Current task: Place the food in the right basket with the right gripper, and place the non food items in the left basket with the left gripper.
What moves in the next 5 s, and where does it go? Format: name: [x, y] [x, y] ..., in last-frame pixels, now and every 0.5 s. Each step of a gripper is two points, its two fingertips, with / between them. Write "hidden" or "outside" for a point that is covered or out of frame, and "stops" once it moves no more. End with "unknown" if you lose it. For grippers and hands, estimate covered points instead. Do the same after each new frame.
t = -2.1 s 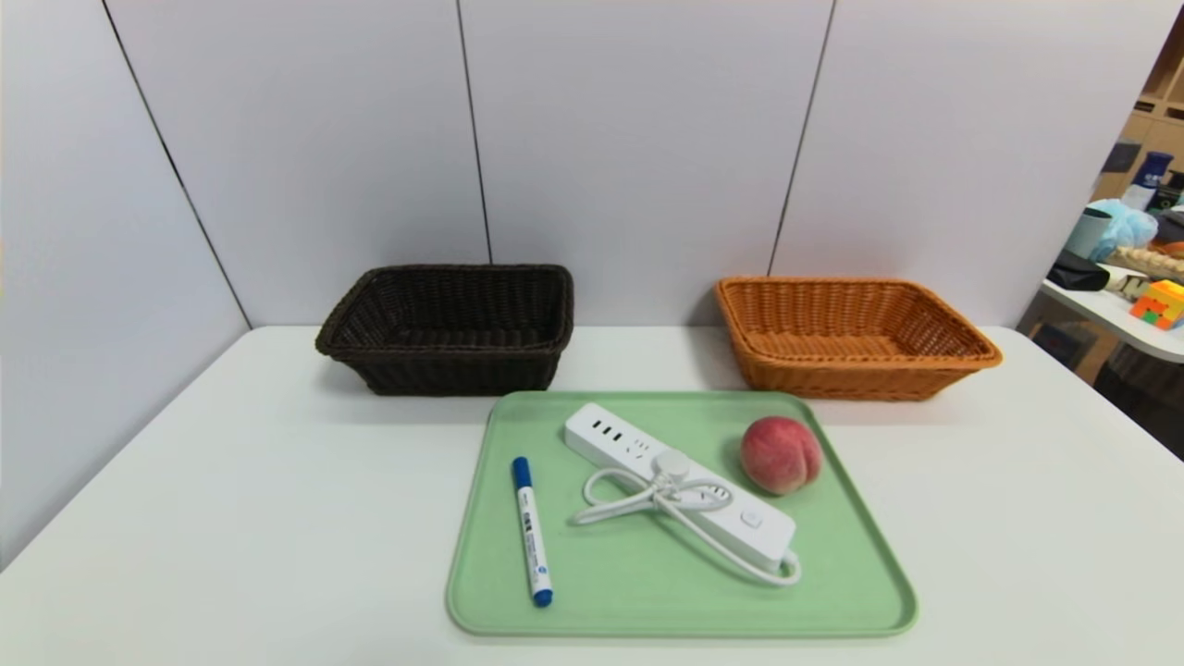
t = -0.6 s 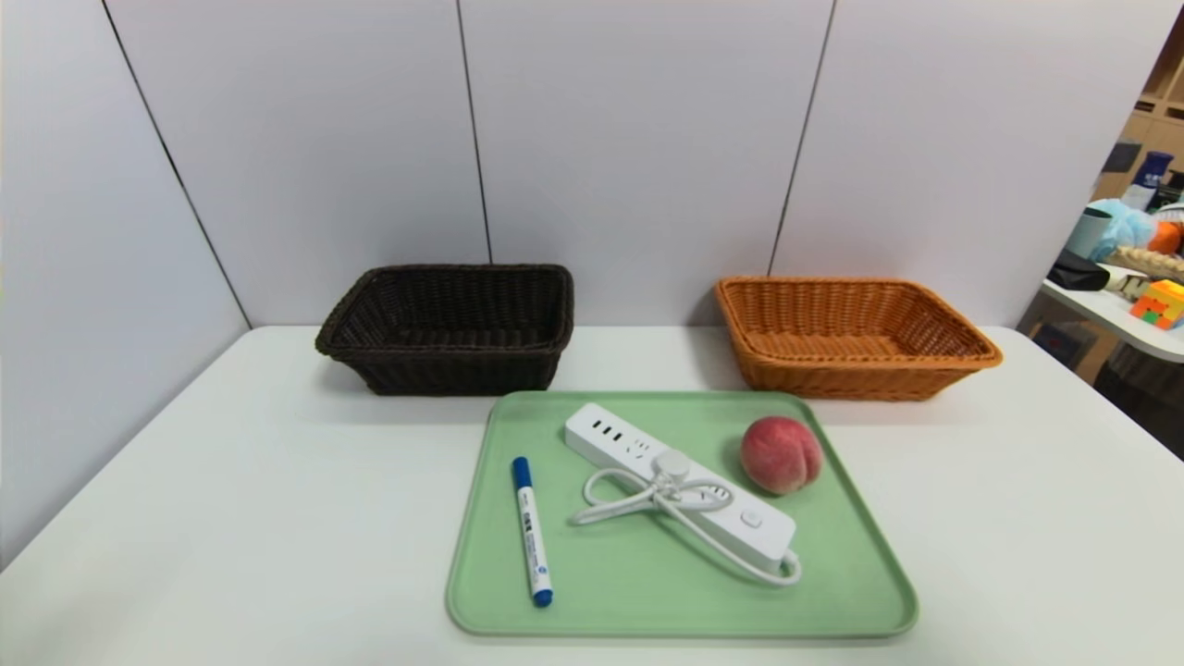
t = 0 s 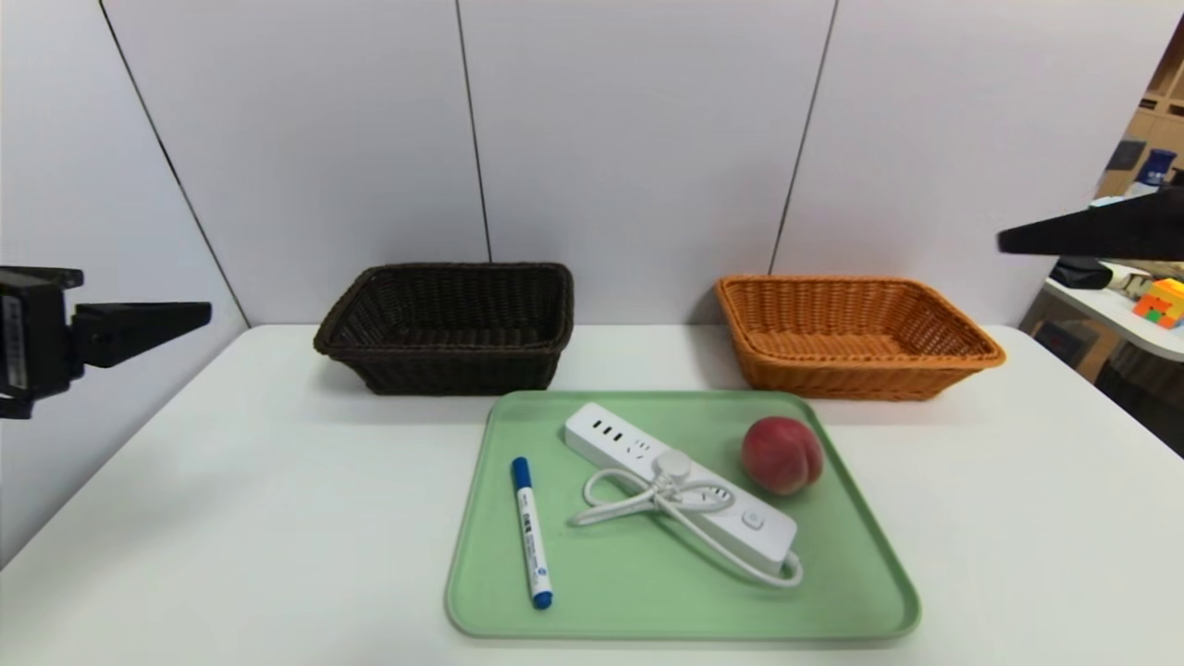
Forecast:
red peach: [781, 455] [781, 455] [781, 455] [781, 455] [781, 455] [781, 455] [781, 455] [783, 450] [786, 442] [778, 361] [826, 263]
robot's left gripper: [70, 281]/[198, 307] [223, 307]/[334, 321] [286, 328]/[393, 340] [292, 341]/[398, 352] [306, 341]/[410, 354] [310, 342]/[413, 356] [314, 339]/[417, 353] stops
robot's right gripper: [1016, 232]/[1118, 213] [851, 347]/[950, 333] [817, 401]/[916, 391] [787, 424]/[884, 409] [769, 446]/[860, 430] [747, 447]/[833, 431] [737, 458]/[820, 441] [746, 458]/[804, 446] [748, 454]/[804, 443] [730, 358]/[788, 354] [792, 221]/[848, 231]

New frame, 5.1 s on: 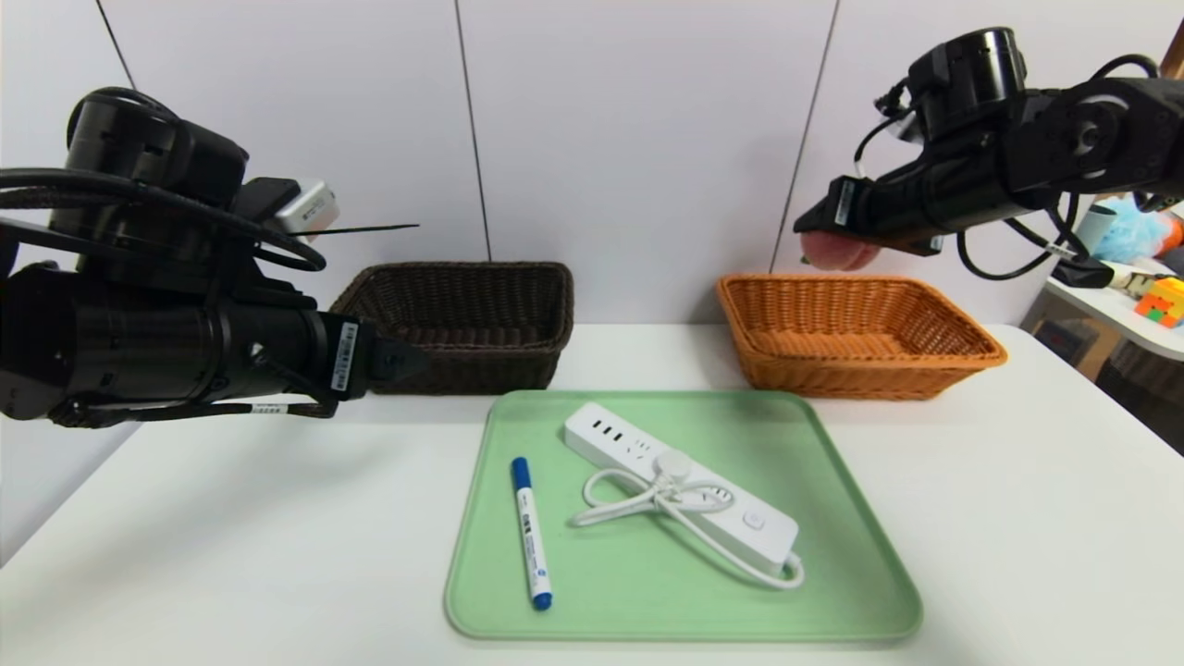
red peach: [840, 237] [827, 285] [818, 316] stops
robot's left gripper: [321, 340]/[423, 355] [324, 333]/[426, 347] [332, 326]/[433, 340] [334, 320]/[435, 333] [307, 314]/[416, 324] [235, 330]/[358, 336] [111, 368]/[254, 368] [132, 381]/[269, 403] [256, 381]/[387, 393] [369, 441]/[495, 448] [415, 460]/[531, 463]
robot's right gripper: [804, 225]/[858, 237] [798, 278]/[846, 291] [798, 297]/[853, 312] [803, 291]/[868, 309] [837, 235]/[920, 246] [920, 242]/[1036, 243] [989, 360]/[1119, 349] [1073, 465]/outside [1099, 472]/outside [1102, 489]/outside [1103, 493]/outside

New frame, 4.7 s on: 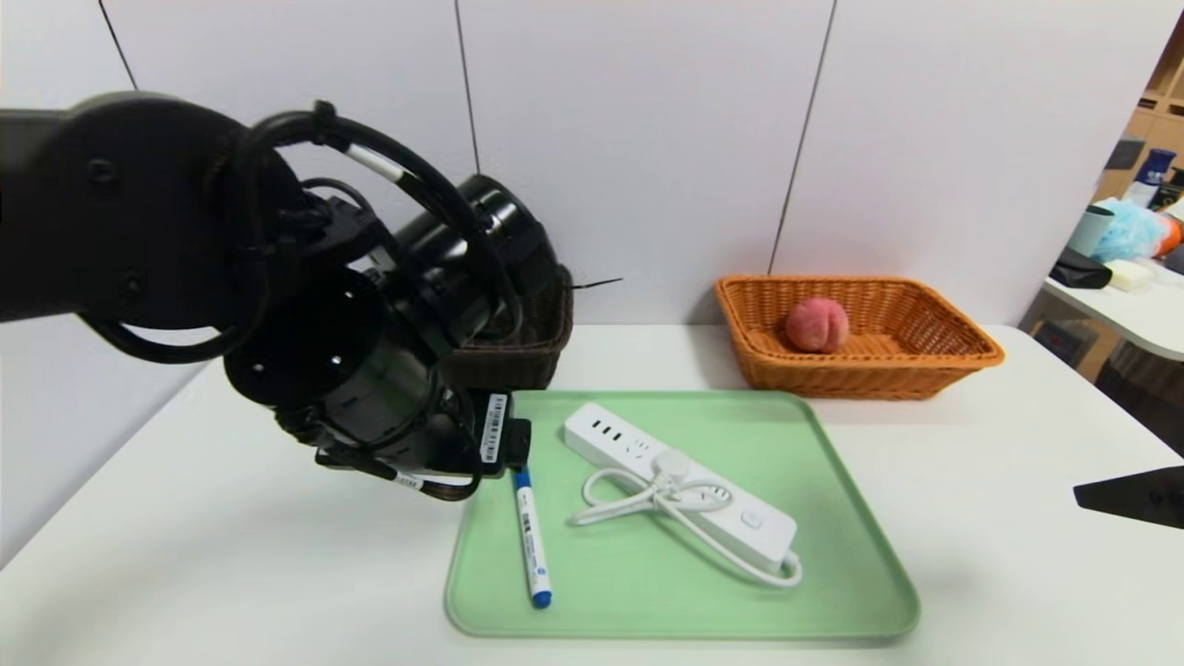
robot's left gripper: [396, 452]/[517, 458] [426, 474]/[542, 471] [459, 503]/[570, 491] [478, 519]/[585, 499] [483, 523]/[584, 489] [470, 524]/[568, 489] [481, 522]/[575, 487] [489, 525]/[581, 489] [479, 534]/[574, 500] [502, 528]/[556, 510] [524, 520]/[532, 518]

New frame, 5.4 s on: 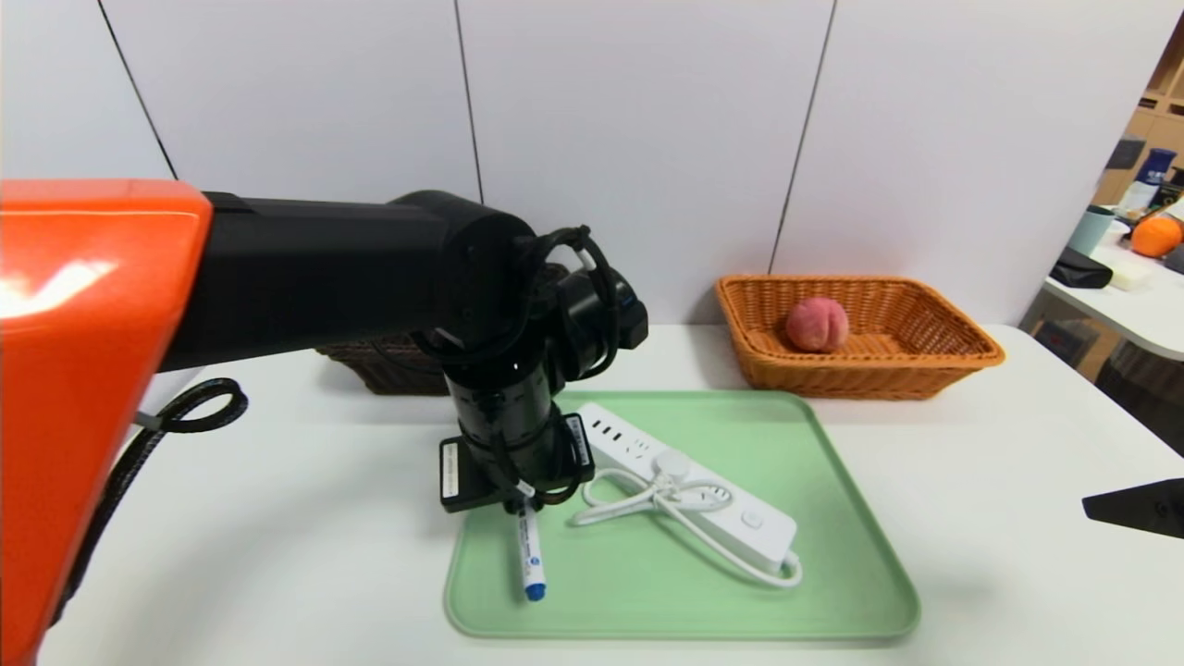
blue and white marker: [527, 524] [496, 368] [458, 229] [433, 256] [418, 296] [424, 331] [427, 346] stops
robot's left gripper: [522, 502]/[531, 500] [507, 372]/[516, 371] [456, 223]/[462, 220] [413, 251]/[419, 248] [414, 290]/[419, 287] [405, 310]/[431, 296] [392, 298]/[447, 271] [424, 245]/[502, 260] [510, 304]/[602, 332] [562, 353]/[665, 378] [624, 423]/[736, 407]
robot's right gripper: [1113, 506]/outside [1115, 516]/outside [1120, 528]/outside [1126, 533]/outside [1129, 531]/outside [1126, 536]/outside [1124, 540]/outside [1124, 543]/outside [1136, 564]/outside [1140, 578]/outside [1116, 592]/outside

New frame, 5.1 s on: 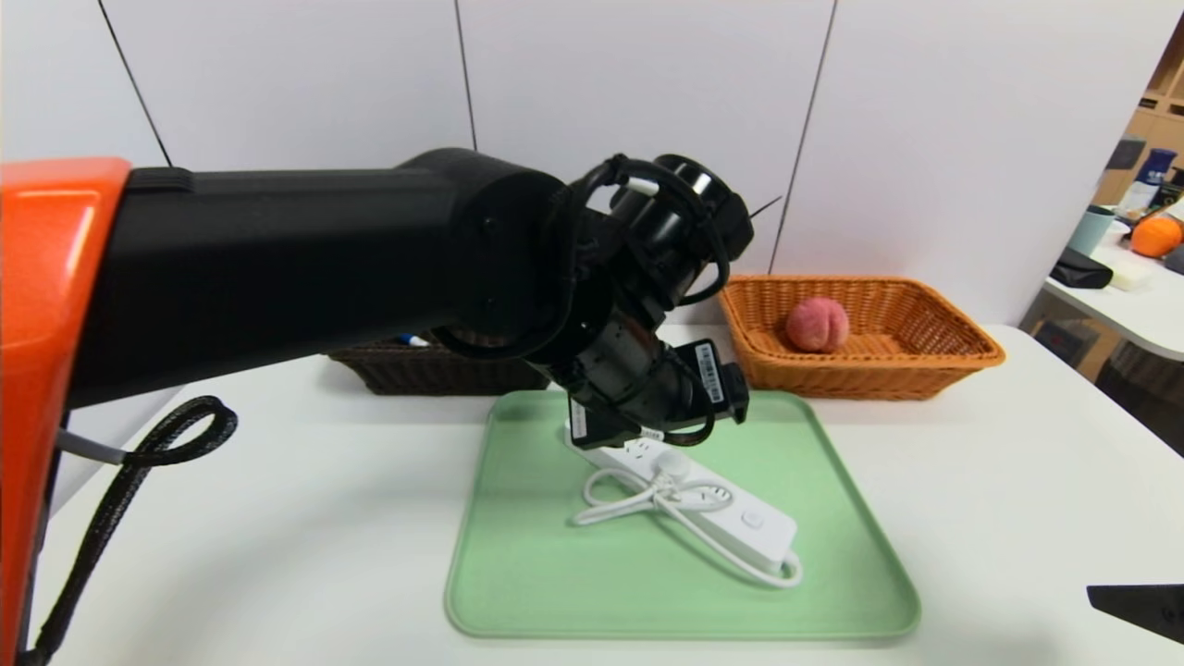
white power strip: [681, 492] [681, 492] [681, 492] [681, 492] [681, 492] [674, 499] [672, 501] [655, 509] stops
robot's left gripper: [626, 434]/[736, 411] [632, 480]/[722, 433] [633, 474]/[717, 426] [635, 483]/[718, 436] [632, 492]/[716, 450] [600, 481]/[689, 465] [600, 480]/[689, 468] [587, 480]/[682, 483] [603, 463]/[698, 456] [591, 479]/[687, 470] [605, 486]/[699, 468]
robot's right gripper: [1117, 596]/outside [1122, 602]/outside [1129, 613]/outside [1130, 608]/outside [1131, 610]/outside [1135, 613]/outside [1132, 614]/outside [1123, 606]/outside stops

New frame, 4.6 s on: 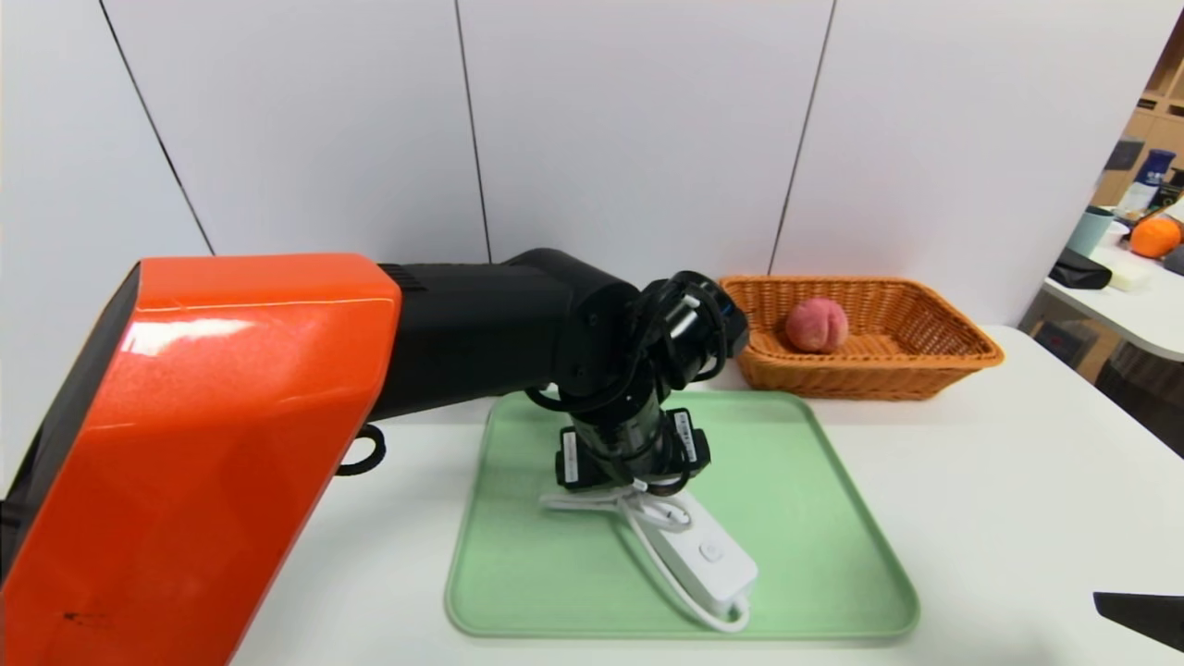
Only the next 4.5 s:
white power strip: [659, 507] [657, 507] [631, 516] [637, 512] [640, 512] [644, 510] [648, 509] [658, 510] [660, 511] [659, 497]
robot's left gripper: [593, 481]/[688, 467] [608, 490]/[702, 470] [576, 487]/[671, 496] [585, 479]/[679, 484] [594, 486]/[675, 487] [609, 483]/[662, 484] [621, 470]/[668, 466] [635, 449]/[638, 449] [635, 451]/[638, 451] [635, 435]/[638, 435]
robot's right gripper: [1123, 603]/outside [1123, 604]/outside [1122, 605]/outside [1121, 607]/outside [1119, 607]/outside [1118, 608]/outside [1118, 610]/outside [1114, 614]/outside [1105, 612]/outside [1094, 610]/outside

